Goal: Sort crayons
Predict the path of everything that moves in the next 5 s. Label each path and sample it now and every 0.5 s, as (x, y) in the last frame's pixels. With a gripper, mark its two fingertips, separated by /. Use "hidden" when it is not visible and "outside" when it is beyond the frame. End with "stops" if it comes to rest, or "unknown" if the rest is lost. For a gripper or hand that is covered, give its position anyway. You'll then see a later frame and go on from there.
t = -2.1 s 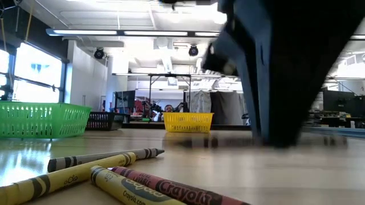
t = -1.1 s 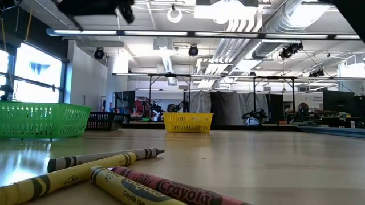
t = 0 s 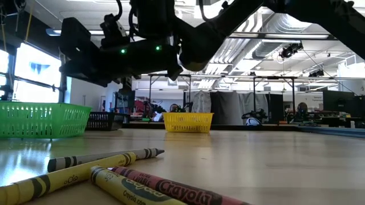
gray crayon: (106, 159) (106, 159) (106, 159) (106, 159) (106, 159) (102, 150) (92, 127) (83, 105) (58, 52) (47, 27) (59, 46)
robot's right gripper: (64, 71)/(65, 72) (61, 64)/(67, 71) (105, 52)/(110, 59) (137, 85)/(128, 88) (133, 132)/(127, 130) (147, 146)/(140, 144) (152, 160)/(149, 159) (141, 152)/(141, 152) (75, 63)/(75, 63) (58, 29)/(58, 29) (68, 55)/(68, 56)

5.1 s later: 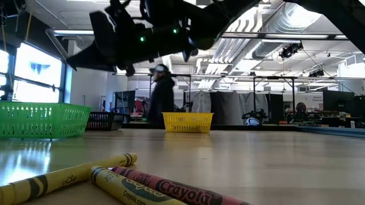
red crayon: (178, 190) (178, 190) (178, 190) (178, 190) (178, 190) (178, 190) (178, 190) (178, 190) (178, 190) (183, 184) (203, 175)
robot's left gripper: outside outside outside outside outside (94, 13)/(93, 2) (95, 96)/(94, 88) (117, 111)/(124, 107) (123, 113)/(130, 111) (108, 125)/(123, 122) (100, 161)/(117, 167)
robot's right gripper: (71, 61)/(72, 61) (77, 65)/(77, 65) (77, 64)/(81, 67) (77, 30)/(81, 39) outside (249, 13)/(252, 23) (323, 8)/(320, 19) (360, 29)/(349, 34) (350, 33)/(339, 37) (360, 30)/(346, 34) (364, 28)/(351, 33)

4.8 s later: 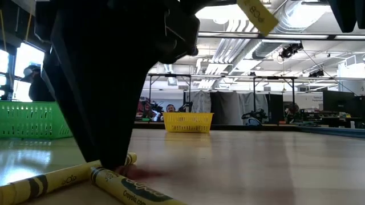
yellow crayon: (66, 178) (50, 171) (50, 170) (49, 170) (47, 169) (44, 166) (59, 129) (101, 122) (143, 114) (185, 106) (187, 112)
red crayon: (191, 174) (221, 178) (224, 169) (228, 161) stops
robot's left gripper: (98, 156)/(114, 161) (107, 153)/(122, 160) (102, 165)/(105, 167) (81, 166)/(97, 174) outside/(8, 192) outside (62, 132)/(62, 132) (179, 96)/(179, 96) (197, 101)/(197, 101) (191, 102)/(191, 102) (186, 105)/(189, 105)
robot's right gripper: (364, 28)/(351, 33) (362, 28)/(349, 33) (358, 29)/(345, 33) (355, 30)/(343, 34) (353, 30)/(341, 34) (353, 30)/(341, 34) (362, 30)/(349, 34) (339, 24)/(331, 29) (278, 37)/(277, 39) (264, 49)/(265, 50) (263, 49)/(264, 50)

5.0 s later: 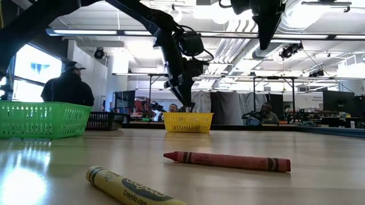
red crayon: (228, 161) (228, 161) (228, 161) (228, 161) (226, 160) (221, 159) (212, 155) (210, 154) (210, 154) (216, 151) (245, 137)
robot's left gripper: (186, 105)/(189, 105) (157, 93)/(156, 89) (116, 69)/(112, 62) (77, 25)/(73, 18) (19, 4)/outside outside outside (2, 1)/outside (3, 6)/outside (11, 8)/outside (10, 8)/outside
robot's right gripper: (263, 49)/(264, 50) (265, 42)/(267, 43) (271, 16)/(272, 20) (225, 44)/(230, 50) (225, 76)/(230, 84) (243, 156)/(240, 155) (246, 169)/(243, 166) (227, 135)/(223, 134) (245, 149)/(239, 147) (227, 149)/(222, 147) (238, 177)/(236, 176)

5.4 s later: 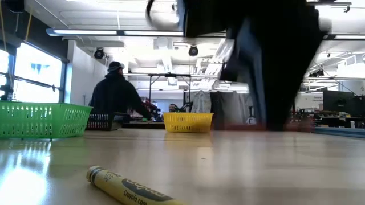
robot's left gripper: (17, 9)/(10, 0) (63, 12)/(62, 6) (180, 12)/(185, 6) outside outside outside outside outside outside outside outside
robot's right gripper: (262, 140)/(261, 140) (294, 9)/(293, 10) outside outside outside outside outside outside outside outside outside

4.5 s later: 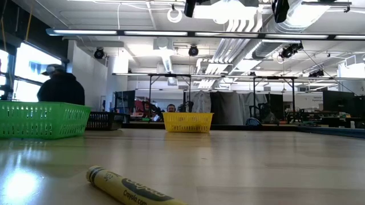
robot's left gripper: outside outside outside (142, 56)/(143, 56) (109, 85)/(110, 85) (97, 98)/(101, 98) (126, 49)/(125, 40) outside outside outside outside
robot's right gripper: outside outside outside outside outside/(251, 9) (245, 13)/(247, 22) (234, 40)/(238, 50) (206, 53)/(212, 68) (190, 85)/(208, 101) (120, 125)/(158, 138) (158, 162)/(194, 170)

